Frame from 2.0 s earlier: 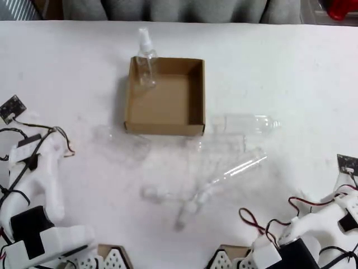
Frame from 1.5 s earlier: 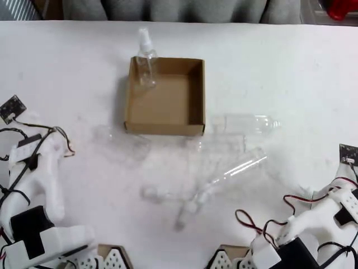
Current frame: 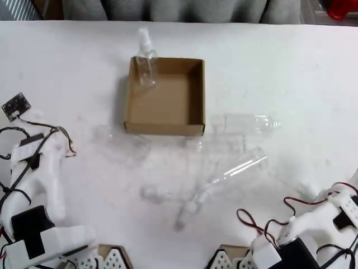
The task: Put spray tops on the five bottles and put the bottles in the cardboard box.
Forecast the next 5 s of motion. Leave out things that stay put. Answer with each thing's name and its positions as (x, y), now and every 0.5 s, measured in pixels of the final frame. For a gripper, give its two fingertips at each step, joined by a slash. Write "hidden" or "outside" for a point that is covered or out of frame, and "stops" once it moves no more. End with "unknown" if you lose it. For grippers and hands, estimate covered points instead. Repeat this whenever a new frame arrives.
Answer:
white spray top: (277, 146) (277, 146) (277, 146) (277, 146) (277, 146) (274, 146) (268, 147) (265, 148) (265, 148) hidden hidden
clear plastic bottle: (239, 168) (239, 168) (239, 168) (239, 168) (239, 168) (239, 168) (242, 172) (246, 180) stops
right gripper: (298, 187)/(303, 184) (302, 172)/(307, 169) (307, 158)/(311, 154) (311, 143)/(315, 139) (305, 139)/(310, 134) (300, 135)/(306, 129) (308, 134)/(314, 129) (314, 131)/(320, 124) (315, 126)/(322, 120) (265, 130)/(280, 130) (247, 144)/(269, 145)

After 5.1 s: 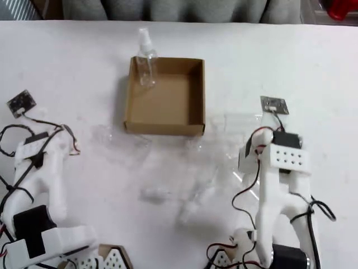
clear plastic bottle: (123, 143) (123, 143) (123, 143) (123, 143) (122, 144) (118, 149) (113, 150) (102, 144) (94, 139) (94, 133) (107, 131)
clear plastic bottle: (246, 180) (250, 178) (252, 177) (252, 177) (252, 177) (252, 177) (252, 177) (252, 177) (252, 177) (252, 175) hidden
left gripper: (55, 150)/(62, 149) (68, 142)/(83, 136) (82, 138)/(109, 127) (93, 142)/(130, 127) (96, 145)/(130, 130) (96, 148)/(127, 133) (93, 146)/(124, 135) (85, 139)/(119, 133) (78, 132)/(115, 130) (76, 118)/(113, 117) (97, 112)/(130, 117)
right gripper: (246, 147)/(269, 149) (246, 146)/(269, 148) (246, 146)/(270, 147) (246, 146)/(270, 147) (245, 146)/(266, 147) (244, 146)/(258, 147) (245, 145)/(256, 147) (245, 145)/(256, 146) (244, 139)/(256, 140) (242, 113)/(255, 113) (186, 50)/(202, 44)

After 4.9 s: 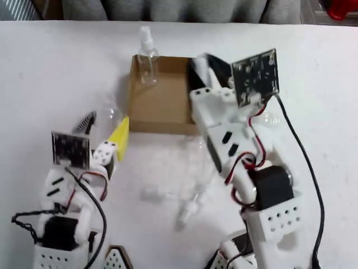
clear plastic bottle: (105, 131) (114, 132) (120, 133) (125, 135) stops
white spray top: (202, 72) (184, 33) (171, 46) (155, 54) (134, 50) (129, 45) (130, 45) (130, 53) (129, 65) (128, 78) (127, 84)
left gripper: (95, 111)/(128, 117) (104, 114)/(135, 118) (112, 117)/(143, 122) (119, 120)/(148, 127) (120, 122)/(148, 130) (121, 122)/(149, 129) stops
right gripper: (190, 58)/(205, 53) (169, 17)/(188, 6) (155, 33)/(174, 19) (138, 43)/(157, 28) (118, 38)/(134, 25) (115, 31)/(130, 21) (118, 30)/(131, 22) (118, 38)/(131, 32) (119, 52)/(132, 47) (120, 66)/(133, 61) (120, 70)/(133, 66)

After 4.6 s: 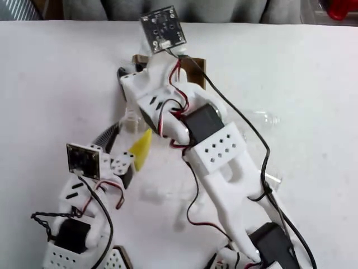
clear plastic bottle: (128, 136) (127, 135) (126, 134) (126, 133) (126, 133) (125, 133) (122, 132) (119, 129) stops
white spray top: (128, 80) (127, 85) (126, 90) (125, 93) (124, 95) (122, 98) (116, 99) (107, 97) stops
left gripper: (121, 120)/(151, 128) (119, 120)/(149, 127) (117, 120)/(146, 125) (116, 119)/(146, 124) (117, 119)/(147, 124) (114, 119)/(145, 124) (108, 118)/(139, 122) (103, 118)/(132, 119) stops
right gripper: (120, 68)/(134, 63) (119, 71)/(133, 67) (118, 74)/(133, 70) (118, 77)/(133, 74) (121, 84)/(138, 79) (139, 99)/(156, 93) (157, 127)/(172, 120) (153, 160)/(166, 153) (130, 172)/(139, 166) (117, 179)/(123, 173) (118, 176)/(125, 168)

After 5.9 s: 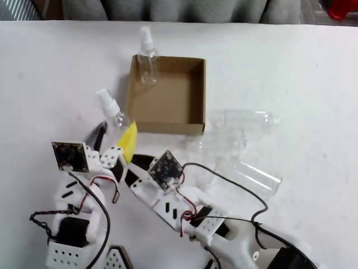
clear plastic bottle: (123, 132) (126, 127) (124, 118) (123, 114) (125, 105) (140, 93) (149, 89) (150, 88) (148, 88) (147, 86) (147, 85)
white spray top: (109, 104) (105, 108) (107, 104) (109, 101) (112, 89) (132, 70) (145, 61) (147, 60) (144, 59) stops
left gripper: (106, 121)/(135, 120) (105, 119)/(135, 118) (104, 110)/(137, 111) (103, 105)/(139, 107) (107, 94)/(143, 99) (123, 82)/(157, 87) (134, 77)/(165, 79) (136, 77)/(166, 79) (134, 77)/(162, 78) (132, 75)/(160, 76) (133, 74)/(160, 74)
right gripper: (123, 162)/(129, 155) (131, 153)/(134, 147) (168, 127)/(172, 124) (201, 107)/(206, 106) (208, 104)/(213, 104) (208, 104)/(213, 104) (208, 104)/(213, 104) (206, 104)/(211, 105) stops

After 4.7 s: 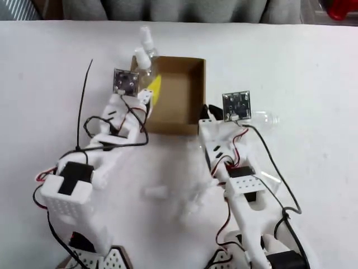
left gripper: (133, 75)/(160, 75) (133, 74)/(160, 73) (133, 75)/(161, 75) (133, 75)/(161, 75) (133, 76)/(163, 78) (132, 78)/(165, 82) (130, 77)/(166, 81) (128, 92)/(165, 100) (121, 123)/(159, 131) (115, 138)/(154, 145) (109, 149)/(148, 154)
right gripper: (205, 104)/(210, 105) (205, 104)/(210, 105) (205, 104)/(210, 105) (205, 104)/(210, 105) (205, 104)/(210, 105) (205, 104)/(210, 105) (205, 104)/(210, 105) (205, 104)/(210, 105) (205, 104)/(210, 105) (212, 116)/(217, 115) (221, 130)/(226, 128)

